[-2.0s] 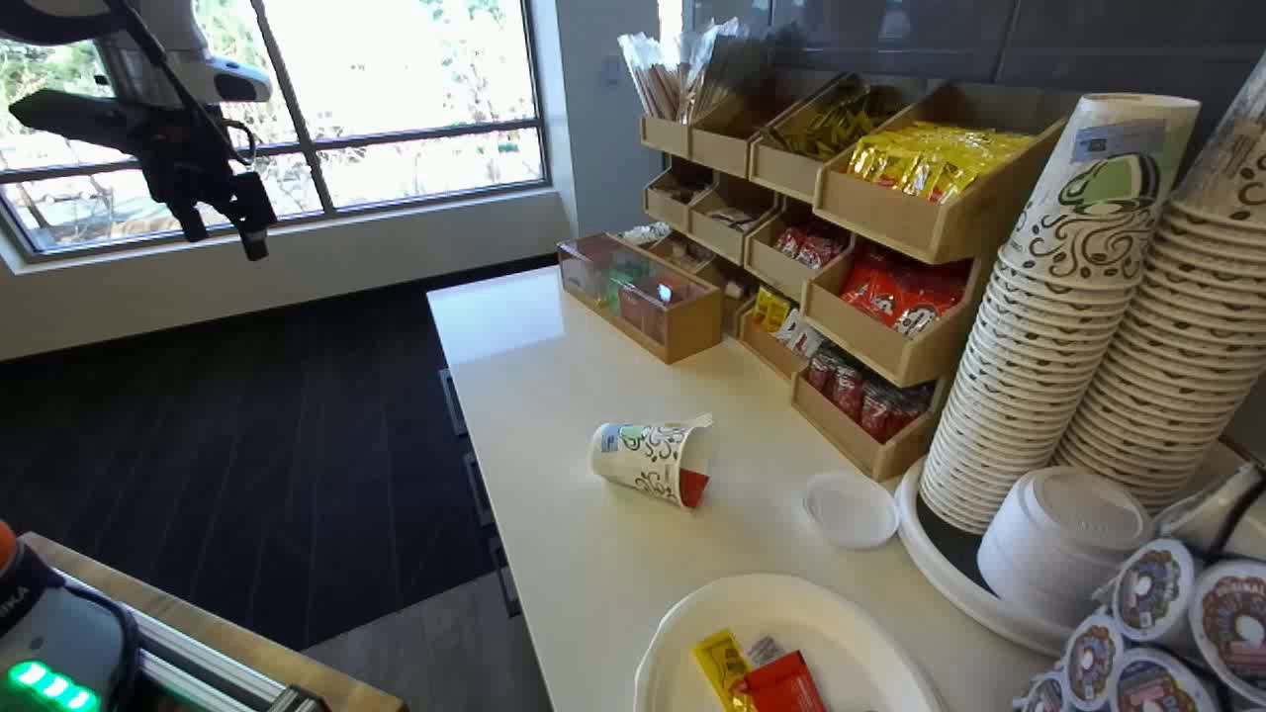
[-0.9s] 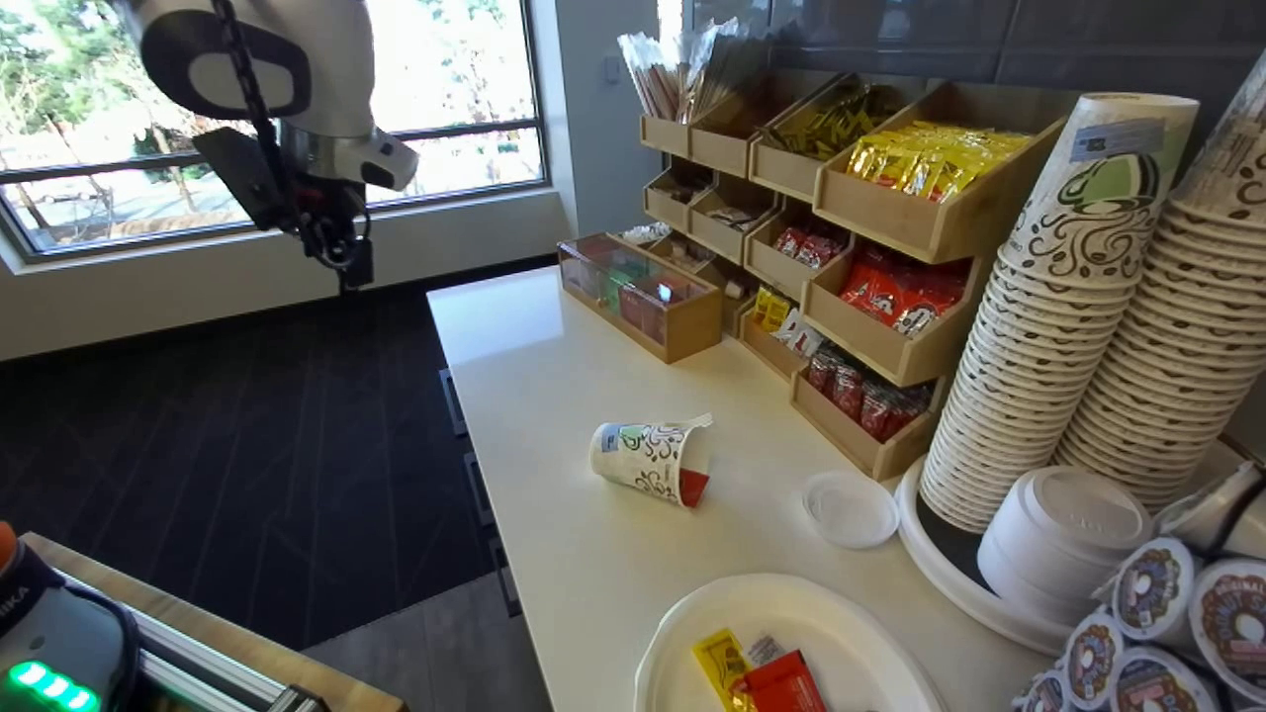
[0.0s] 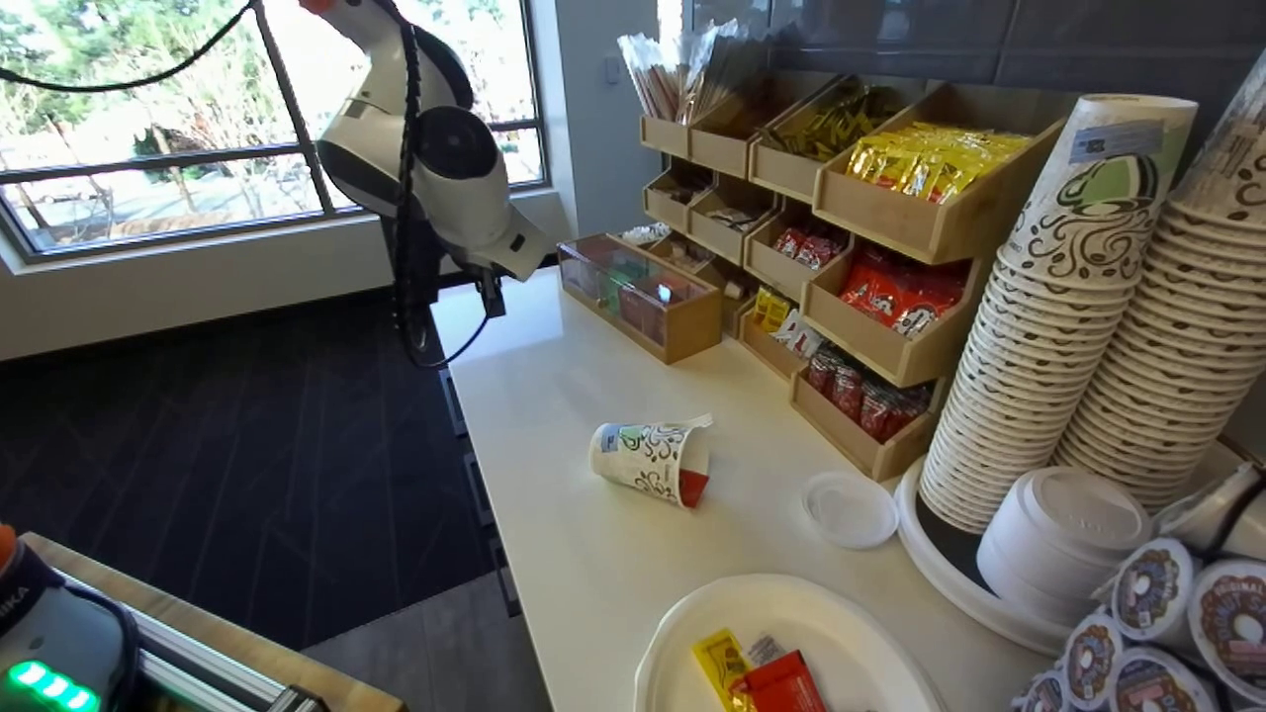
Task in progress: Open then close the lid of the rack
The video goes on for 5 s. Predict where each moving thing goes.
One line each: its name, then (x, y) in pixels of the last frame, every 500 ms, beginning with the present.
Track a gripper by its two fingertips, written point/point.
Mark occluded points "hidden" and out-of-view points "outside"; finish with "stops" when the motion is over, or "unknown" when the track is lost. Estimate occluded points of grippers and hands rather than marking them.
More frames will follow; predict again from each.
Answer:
clear hinged lid: (639, 269) (639, 269) (639, 269) (639, 269) (639, 269) (639, 269) (639, 269) (639, 266) (640, 261) (644, 251) (648, 244)
gripper: (493, 304)/(478, 253) (493, 300)/(478, 248) (538, 305)/(530, 253) (569, 307)/(563, 256) (587, 306)/(578, 256) (593, 308)/(583, 260) (600, 307)/(590, 258) (597, 301)/(588, 253) (593, 289)/(583, 240) (589, 270)/(580, 220) (588, 248)/(577, 197)

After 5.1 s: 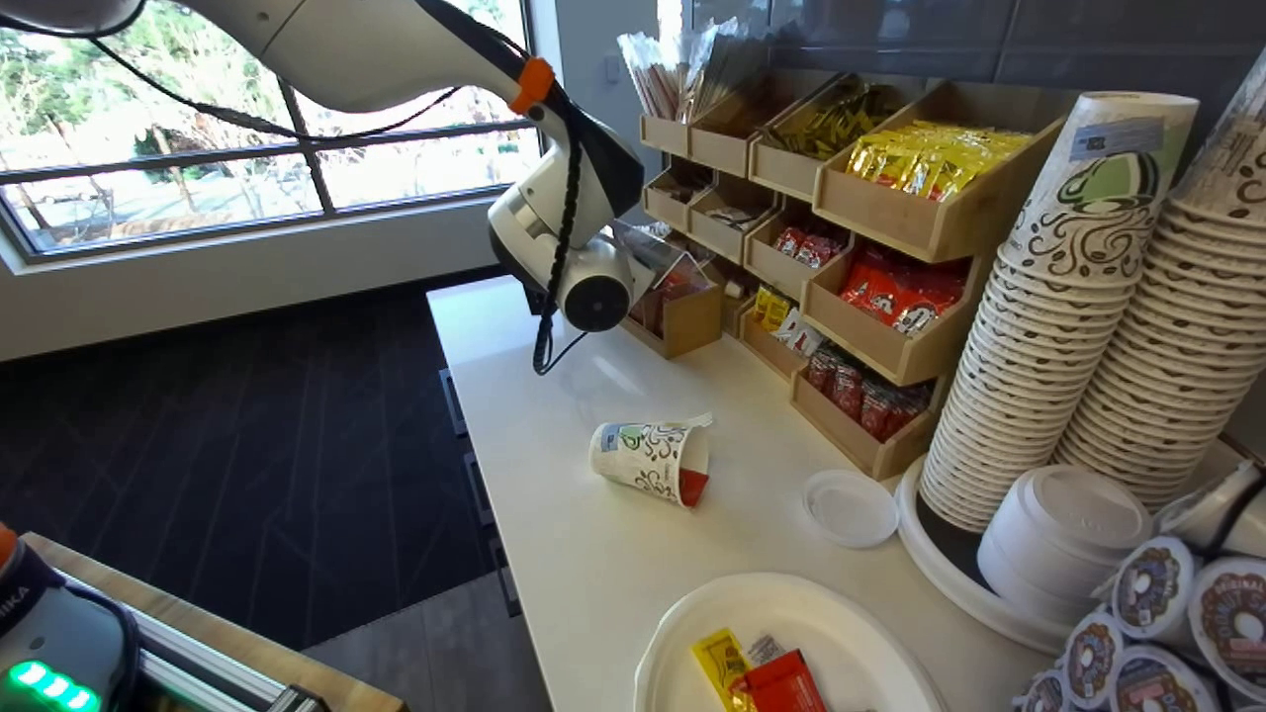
gripper: (588, 246)/(577, 195) (587, 229)/(574, 177) (588, 228)/(575, 177) (583, 242)/(570, 190) (574, 272)/(562, 220) (578, 297)/(567, 247) (586, 305)/(577, 255) (596, 302)/(588, 253) stops

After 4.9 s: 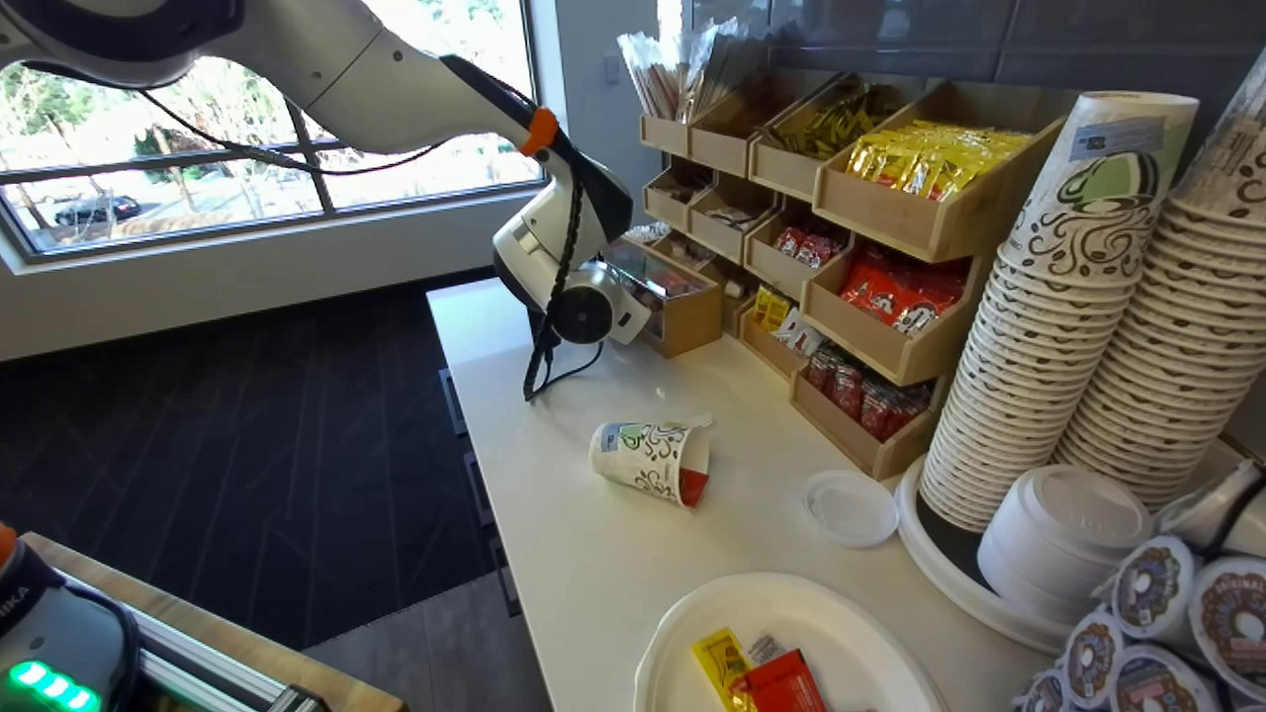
clear hinged lid: (643, 263) (646, 254) (651, 245) (655, 239) (658, 237) (661, 234) (666, 231) stops
gripper: (599, 298)/(591, 251) (597, 282)/(588, 234) (596, 262)/(586, 212) (593, 240)/(582, 191) (596, 235)/(584, 185) (602, 228)/(586, 179) (611, 214)/(591, 166) (620, 203)/(597, 156) (625, 197)/(599, 152) (626, 196)/(599, 152) (621, 187)/(591, 144)

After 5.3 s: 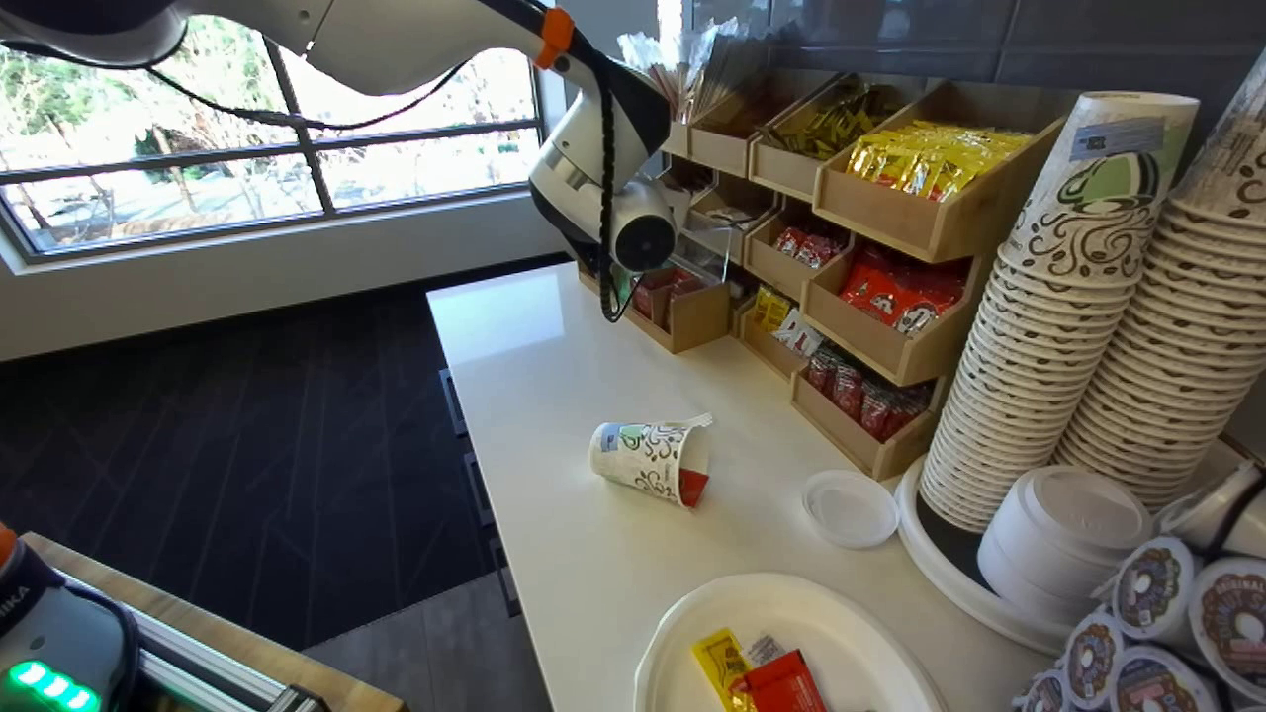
gripper: (619, 190)/(592, 145) (621, 204)/(596, 157) (623, 205)/(597, 158) (629, 198)/(600, 154) (634, 194)/(603, 154) (634, 194)/(602, 154) (633, 195)/(603, 153) (630, 200)/(603, 155) (620, 209)/(596, 162) stops

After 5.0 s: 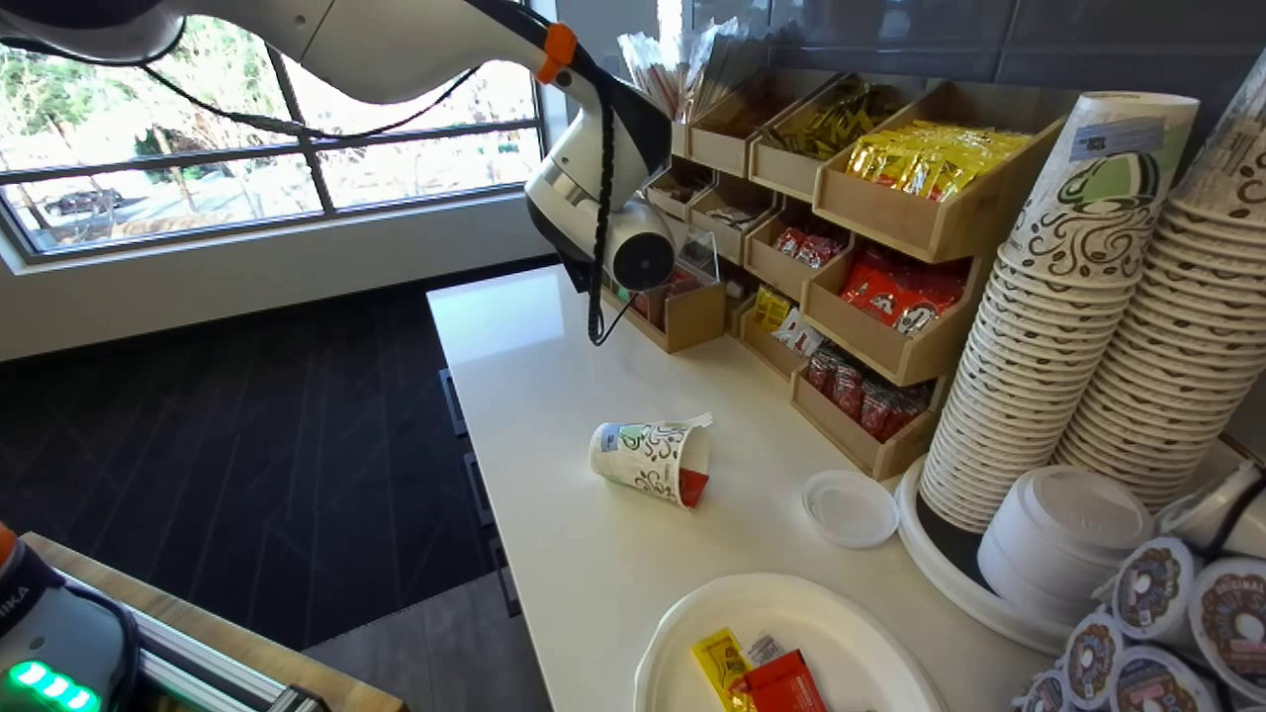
clear hinged lid: (667, 231) (665, 233) (662, 235) (659, 238) (657, 242) (655, 247) (653, 251) stops
gripper: (615, 217)/(595, 168) (611, 223)/(592, 174) (606, 230)/(589, 182) (603, 241)/(588, 192) (599, 256)/(586, 208) (598, 268)/(587, 221) (595, 271)/(586, 224) (599, 274)/(591, 228) (601, 280)/(594, 234) (606, 289)/(602, 243) (605, 300)/(603, 253)

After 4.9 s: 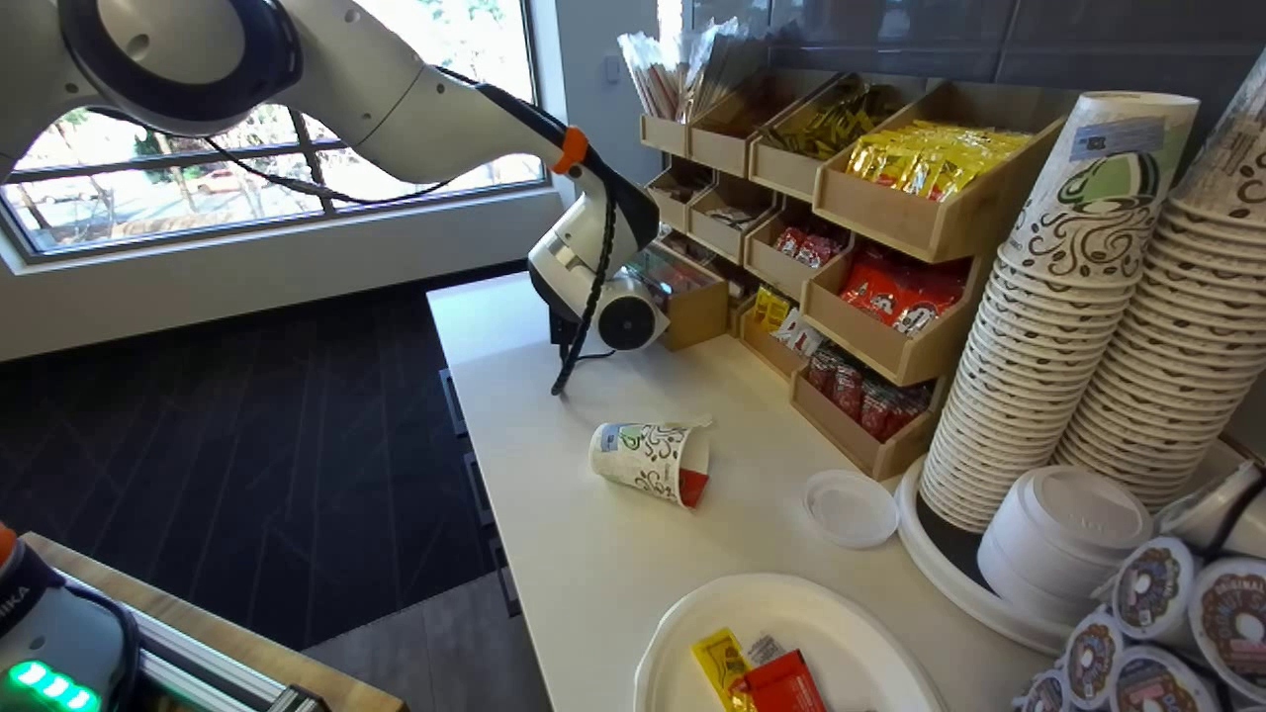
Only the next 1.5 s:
gripper: (606, 299)/(604, 253) (597, 308)/(590, 260) (578, 272)/(551, 225) (559, 238)/(526, 194)

